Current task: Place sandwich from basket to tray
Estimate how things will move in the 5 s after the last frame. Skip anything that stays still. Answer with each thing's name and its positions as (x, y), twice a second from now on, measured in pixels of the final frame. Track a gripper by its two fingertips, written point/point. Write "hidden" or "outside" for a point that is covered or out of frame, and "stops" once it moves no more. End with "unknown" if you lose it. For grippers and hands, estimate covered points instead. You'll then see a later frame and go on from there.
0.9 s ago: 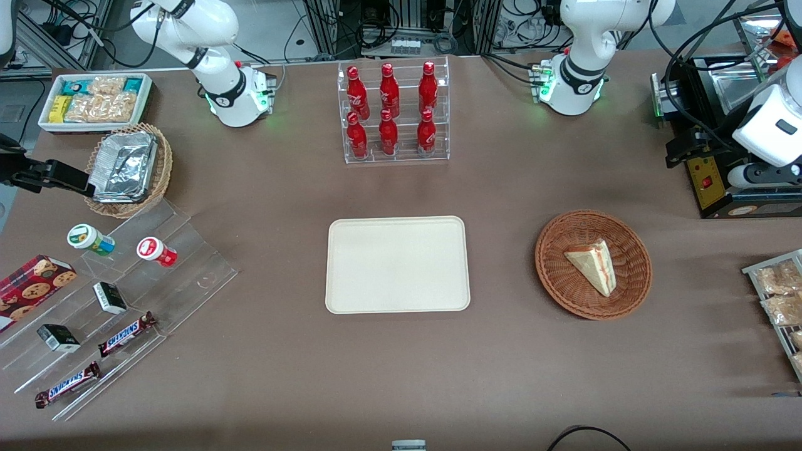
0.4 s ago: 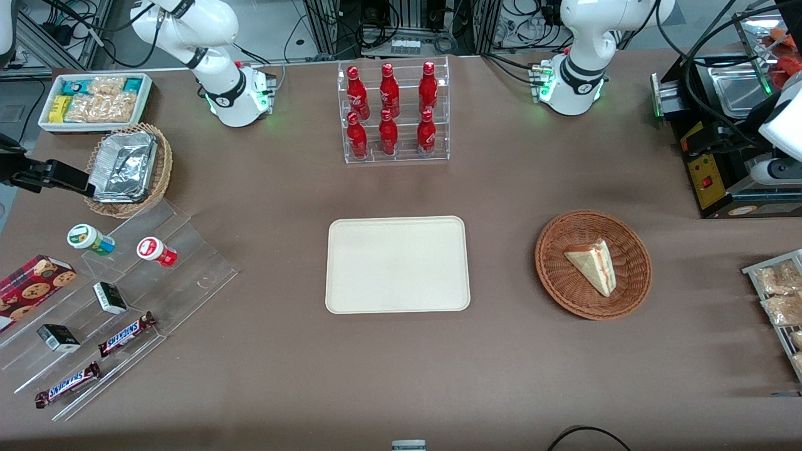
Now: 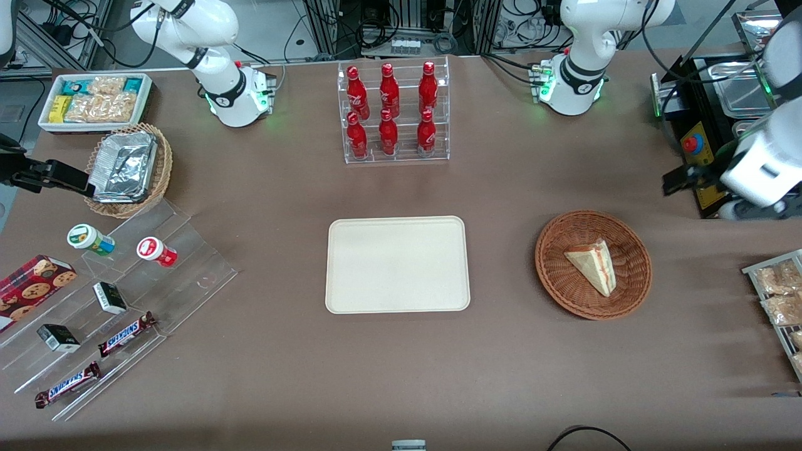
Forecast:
triangular sandwich: (594, 266) (594, 266) (594, 266) (594, 266) (594, 266) (593, 254) (570, 242) (494, 235) (430, 238) (401, 244) (397, 250)
gripper: (666, 190)/(715, 187) (621, 237)/(656, 222) (599, 255)/(626, 236) (587, 263)/(612, 244) (586, 262)/(602, 248) (591, 255)/(598, 249) (571, 226)/(581, 221) (483, 209)/(494, 206) (420, 214)/(429, 213) (397, 226)/(405, 225) (395, 237)/(403, 236)

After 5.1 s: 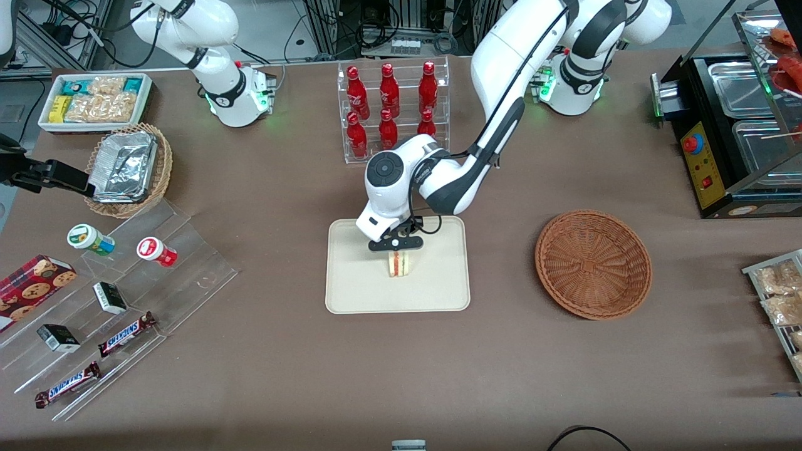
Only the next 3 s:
gripper: (394, 237)/(403, 237) (394, 240)/(402, 239) (386, 243)/(407, 241) (401, 241)/(438, 234) (502, 203)/(548, 195) (625, 165)/(678, 161) (700, 151)/(755, 151)

